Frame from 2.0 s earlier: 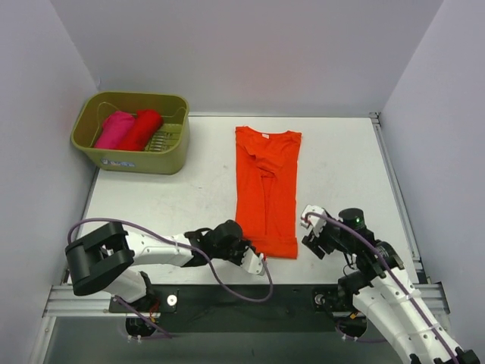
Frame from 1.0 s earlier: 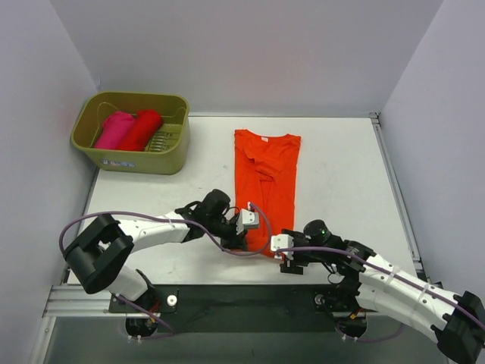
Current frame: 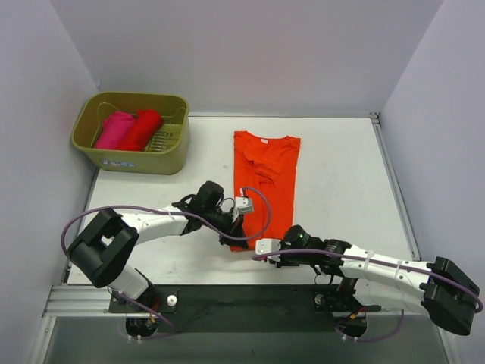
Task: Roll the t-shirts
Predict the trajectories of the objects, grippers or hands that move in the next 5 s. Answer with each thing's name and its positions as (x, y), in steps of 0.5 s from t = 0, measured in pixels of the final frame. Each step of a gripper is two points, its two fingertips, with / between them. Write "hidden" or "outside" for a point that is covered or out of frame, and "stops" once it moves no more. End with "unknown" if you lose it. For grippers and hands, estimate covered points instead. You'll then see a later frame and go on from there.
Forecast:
robot's left gripper: (248, 247)/(248, 247) (249, 242)/(249, 242) (248, 239)/(248, 239) (249, 236)/(249, 236) (246, 239)/(246, 239) (235, 228)/(238, 233) (220, 224)/(228, 240) (234, 220)/(244, 232) (247, 221)/(254, 244) (255, 232)/(256, 255) (258, 238)/(256, 258)
robot's right gripper: (277, 255)/(277, 253) (286, 252)/(286, 251) (287, 249)/(287, 248) (289, 244)/(289, 244) (288, 246)/(288, 245) (289, 245)/(289, 245) (291, 251)/(291, 251) (289, 252)/(289, 251) (287, 239)/(287, 239) (289, 243)/(289, 243) (290, 237)/(292, 238)

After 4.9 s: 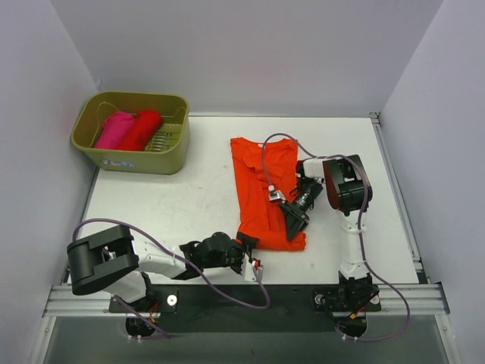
robot's left gripper: (258, 239)/(256, 259) (261, 237)/(258, 256) (270, 237)/(266, 253) (269, 247)/(269, 248) (264, 249)/(264, 250) (268, 246)/(267, 246) (265, 243)/(265, 243) (264, 235)/(264, 235) (262, 227)/(262, 228) (256, 211)/(259, 215) (244, 205)/(249, 224)
robot's right gripper: (288, 241)/(290, 242) (299, 214)/(302, 213) (305, 230)/(318, 211) (303, 239)/(313, 218) (299, 263)/(302, 234) (289, 270)/(285, 244) (283, 258)/(282, 241) (286, 241)/(286, 238) (284, 238)/(285, 236) (285, 232)/(285, 230) (287, 229)/(288, 228)

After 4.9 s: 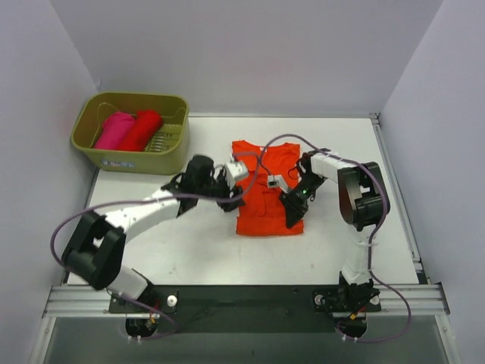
robot's left gripper: (240, 191)/(247, 205) (252, 221)/(253, 241) (259, 226)/(258, 241) (262, 229)/(262, 235) (264, 230)/(264, 231) (265, 230)/(265, 231) (263, 227)/(263, 228) (260, 226)/(260, 226) (257, 225)/(257, 225) (259, 217)/(259, 217) (250, 198)/(253, 206)
robot's right gripper: (287, 227)/(287, 226) (289, 230)/(289, 229) (289, 229)/(289, 229) (291, 225)/(294, 224) (299, 237)/(308, 213) (289, 244)/(293, 217) (287, 248)/(288, 225) (286, 226)/(286, 222) (288, 231)/(288, 230) (289, 225)/(289, 224) (290, 221)/(290, 221)

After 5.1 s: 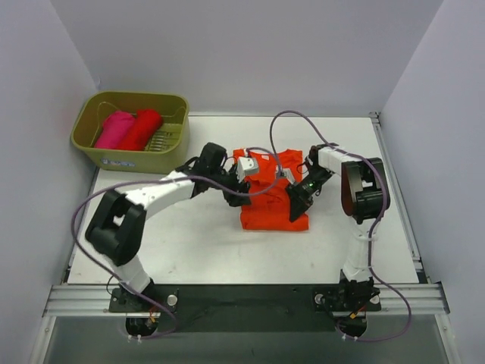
orange t-shirt: (271, 190) (271, 189) (271, 189) (270, 188) (269, 185) (271, 192) (272, 193) (274, 196) (275, 198) stops
robot's left gripper: (248, 192)/(252, 205) (258, 225)/(258, 243) (263, 218)/(261, 233) (264, 217)/(263, 220) (257, 213)/(257, 216) (261, 225)/(260, 228) (261, 226)/(261, 229) (260, 225)/(260, 229) (259, 222)/(259, 226) (266, 211)/(265, 213) (265, 214)/(264, 216)
robot's right gripper: (290, 222)/(290, 221) (289, 220)/(289, 220) (288, 220)/(289, 220) (288, 219)/(289, 219) (300, 221)/(307, 201) (290, 242)/(295, 216) (289, 235)/(292, 208) (286, 242)/(286, 222) (287, 233)/(287, 232) (292, 225)/(292, 224) (293, 224)/(293, 223)

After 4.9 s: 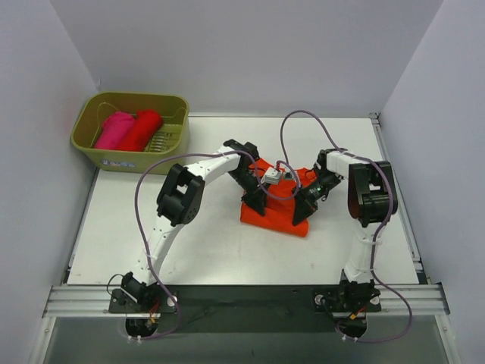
orange t-shirt: (278, 197) (274, 198) (269, 197) (268, 198) (268, 198) (269, 197) (270, 196) (275, 192) (278, 195) (281, 211) (280, 217)
robot's left gripper: (265, 213)/(264, 215) (260, 218)/(259, 220) (258, 217)/(257, 219) (244, 208)/(244, 214) (236, 225)/(236, 245) (253, 220)/(251, 237) (260, 208)/(258, 221) (264, 205)/(263, 212) (261, 213)/(261, 219) (262, 229)/(260, 234) (260, 234)/(258, 239)
robot's right gripper: (293, 224)/(293, 224) (291, 222)/(291, 222) (288, 219)/(288, 219) (284, 223)/(284, 222) (285, 223)/(286, 223) (286, 221)/(286, 222) (286, 220)/(287, 220) (286, 219)/(288, 220) (306, 201)/(320, 187) (308, 234)/(322, 209) (292, 262)/(295, 235)

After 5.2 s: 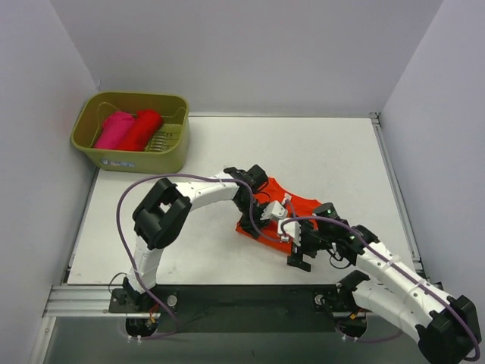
orange t-shirt: (279, 218) (277, 218) (274, 221) (271, 225) (269, 237) (267, 248) (265, 249) (264, 246) (261, 235) stops
robot's left gripper: (259, 235)/(258, 239) (256, 235)/(255, 239) (265, 221)/(263, 224) (255, 234)/(254, 237) (257, 248)/(256, 251) (246, 262)/(245, 265) (248, 261)/(247, 263) (249, 260)/(248, 263) (253, 253)/(252, 256) stops
robot's right gripper: (287, 264)/(288, 237) (282, 260)/(283, 243) (286, 243)/(289, 237) (296, 255)/(296, 250) (305, 229)/(313, 218) (311, 213)/(311, 213) (298, 242)/(298, 242) (294, 231)/(294, 231) (286, 210)/(286, 210) (310, 179)/(315, 174) (295, 262)/(295, 237)

